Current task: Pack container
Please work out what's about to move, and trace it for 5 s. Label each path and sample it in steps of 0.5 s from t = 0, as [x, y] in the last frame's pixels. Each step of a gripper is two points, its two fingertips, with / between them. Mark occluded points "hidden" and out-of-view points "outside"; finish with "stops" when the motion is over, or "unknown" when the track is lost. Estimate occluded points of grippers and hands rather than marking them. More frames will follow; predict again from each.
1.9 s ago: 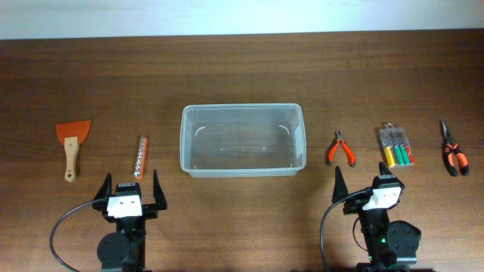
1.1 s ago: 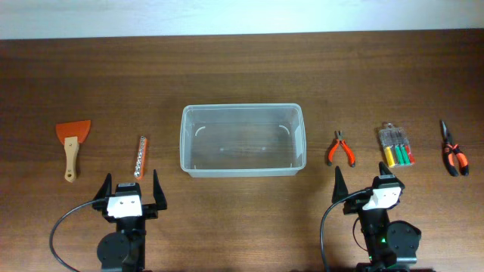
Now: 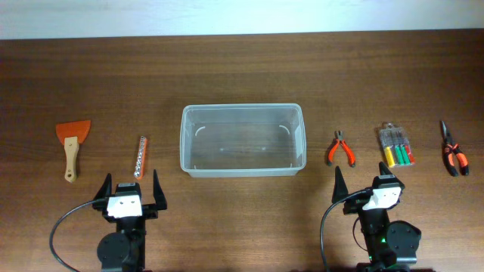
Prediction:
robot's right gripper: [338, 168]/[378, 164] [338, 168]/[378, 164] [341, 164]/[381, 161] [360, 165]/[401, 169] [371, 133]/[419, 123] [403, 107]/[451, 97] [480, 113]/outside [468, 108]/outside [464, 113]/outside [453, 125]/outside [444, 133]/[482, 142]

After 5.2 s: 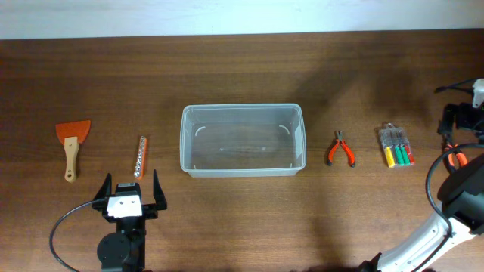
robot's right gripper: [439, 131]/[477, 140] [436, 137]/[472, 142] [428, 154]/[464, 157] [431, 157]/[468, 161] [424, 159]/[458, 163] [422, 155]/[456, 159] stops

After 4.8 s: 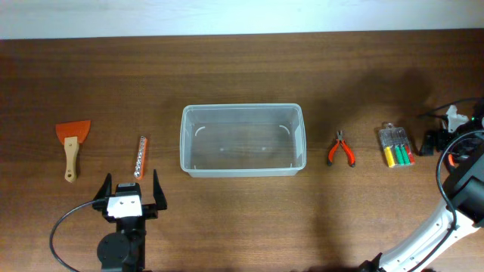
robot's right gripper: [421, 154]/[455, 161] [421, 156]/[454, 162] [426, 156]/[450, 161] [432, 157]/[445, 159] [434, 156]/[449, 159] [437, 157]/[447, 159] [440, 156]/[447, 158] [442, 155]/[447, 157] [444, 156]/[445, 156] [444, 155]/[445, 155] [442, 150]/[442, 150]

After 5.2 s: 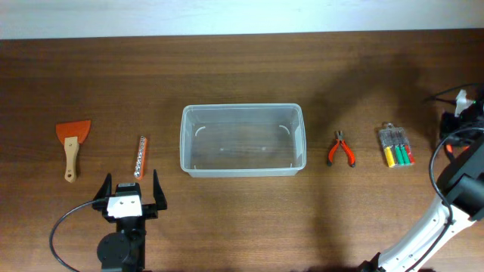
orange and black long-nose pliers: [455, 139] [448, 85] [368, 73] [267, 104] [260, 114] [252, 123] [245, 132] [244, 137] [244, 142] [244, 146] [244, 147]
robot's right gripper: [446, 141]/[447, 141] [434, 87]/[435, 87] [352, 79]/[352, 79] [261, 108]/[261, 108] [240, 125]/[240, 125] [236, 131]/[236, 131] [245, 136]/[245, 136] [247, 144]/[247, 144] [247, 146]/[247, 146] [247, 152]/[247, 152] [246, 155]/[248, 151]

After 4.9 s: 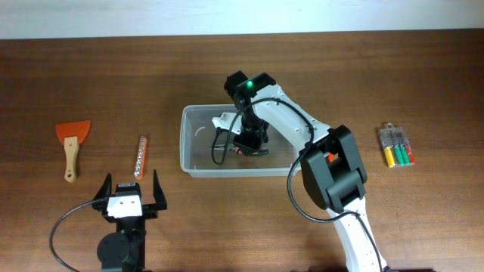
robot's right gripper: [246, 154]/[247, 150] [244, 152]/[251, 138] [268, 121]/[289, 92] [381, 80]/[426, 67] [417, 97]/[458, 96] [399, 123]/[435, 123] [397, 129]/[432, 129] [390, 138]/[425, 139] [405, 123]/[447, 123] [392, 135]/[429, 132] [385, 144]/[419, 141]

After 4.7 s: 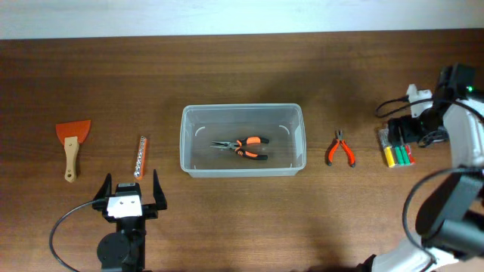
robot's right gripper: [388, 142]/[424, 139] [389, 138]/[423, 135] [385, 144]/[418, 141] [382, 146]/[415, 143] [380, 150]/[412, 147] [379, 149]/[410, 146] [375, 148]/[406, 145] [375, 150]/[406, 147] [378, 150]/[404, 146] stops

